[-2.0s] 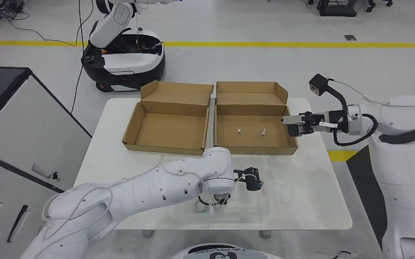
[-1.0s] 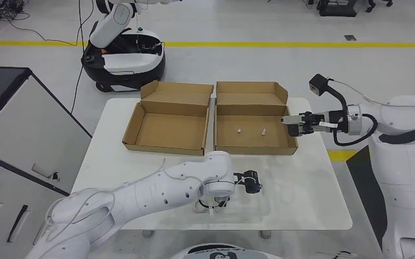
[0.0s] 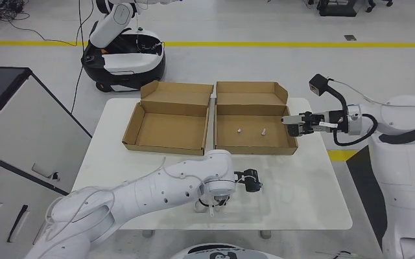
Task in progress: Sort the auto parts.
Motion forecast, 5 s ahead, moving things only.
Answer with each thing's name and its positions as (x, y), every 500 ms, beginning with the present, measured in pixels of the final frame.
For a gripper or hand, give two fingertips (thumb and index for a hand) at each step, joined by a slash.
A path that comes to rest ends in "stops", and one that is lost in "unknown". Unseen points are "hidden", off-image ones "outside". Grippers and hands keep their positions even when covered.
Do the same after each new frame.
metal flange with bolt holes: (221, 201) (225, 193) (229, 185) (230, 177) (229, 172) (231, 174) (212, 158) (205, 158) (188, 150) (176, 146) (174, 145)
robot's left gripper: (221, 186)/(222, 205) (221, 191)/(222, 197) (228, 181)/(228, 188) (228, 166)/(228, 174) (226, 165)/(226, 173) (231, 170)/(232, 177) (209, 152)/(210, 159) (205, 153)/(204, 160) (191, 143)/(186, 151) (176, 138)/(169, 147) (176, 138)/(169, 147)

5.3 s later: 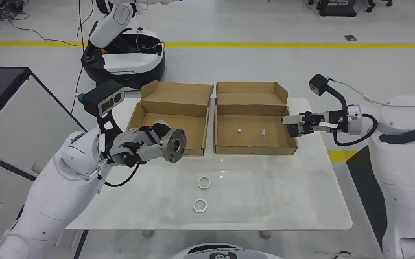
metal flange with bolt holes: (174, 145) (174, 145) (162, 140) (134, 127) (105, 113) (151, 126) (145, 130) (142, 128) (138, 127) (135, 125) (146, 124)
robot's left gripper: (176, 138)/(169, 147) (176, 138)/(169, 147) (176, 137)/(168, 146) (144, 120)/(130, 128) (116, 107)/(97, 114) (156, 120)/(144, 127) (151, 123)/(138, 130) (152, 127)/(138, 135) (172, 133)/(161, 140) (142, 119)/(128, 125) (142, 119)/(128, 125)

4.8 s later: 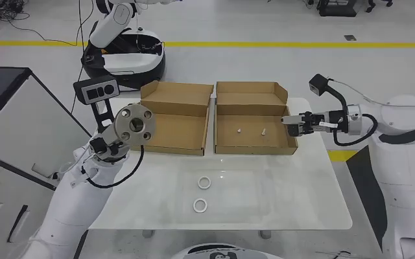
metal flange with bolt holes: (135, 125) (162, 123) (190, 120) (202, 108) (204, 99) (203, 106) (198, 112) (191, 119) (187, 126) (186, 129) (186, 130)
robot's left gripper: (142, 119)/(128, 125) (142, 119)/(128, 125) (187, 112)/(182, 116) (199, 108)/(200, 112) (200, 97)/(203, 99) (203, 101)/(207, 104) (195, 112)/(200, 114) (187, 118)/(192, 119) (184, 124)/(189, 126) (182, 127)/(187, 129) (180, 128)/(189, 131)

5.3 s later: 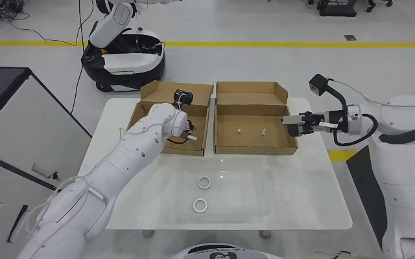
robot's left gripper: (170, 120)/(196, 130) (172, 117)/(202, 135) (183, 127)/(210, 153) (185, 127)/(210, 157) (202, 141)/(216, 179) (203, 153)/(209, 196) (203, 163)/(204, 206) (201, 173)/(202, 207) (200, 184)/(201, 208) (199, 189)/(199, 209) (200, 192)/(200, 209)

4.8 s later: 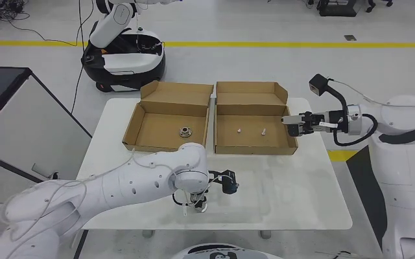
silver metal ring: (200, 205) (200, 205) (200, 205) (200, 205) (200, 204) (205, 185) (208, 180) (210, 173) (206, 170) (198, 168) (196, 168)
robot's left gripper: (200, 191)/(200, 209) (201, 192)/(201, 209) (201, 196)/(201, 208) (200, 196)/(200, 208) (200, 200)/(200, 200) (205, 178)/(205, 178) (207, 173)/(207, 173) (217, 170)/(217, 171) (212, 163)/(212, 164) (206, 163)/(206, 164) (205, 161)/(204, 162)

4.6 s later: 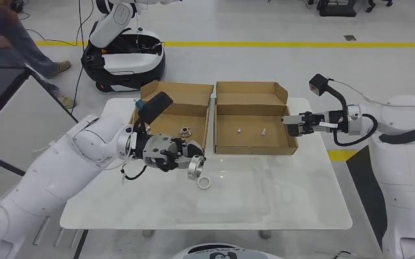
silver metal ring: (196, 168) (196, 168) (186, 148) (144, 133) (117, 119) (159, 127) (128, 118) (162, 130) (152, 130) (141, 130) (140, 129)
human hand: (6, 40)/(10, 45) (11, 42)/(15, 49) (14, 42)/(18, 49) (14, 43)/(19, 49) (14, 43)/(19, 49) (16, 41)/(20, 48) (20, 37)/(24, 43) (19, 30)/(17, 38) outside outside outside
robot's left gripper: (205, 161)/(204, 162) (205, 161)/(204, 162) (199, 141)/(198, 142) (163, 124)/(162, 125) (130, 107)/(128, 107) (173, 119)/(172, 119) (147, 108)/(146, 109) (177, 122)/(176, 123) (162, 121)/(161, 122) (157, 121)/(156, 122) (157, 121)/(156, 122)

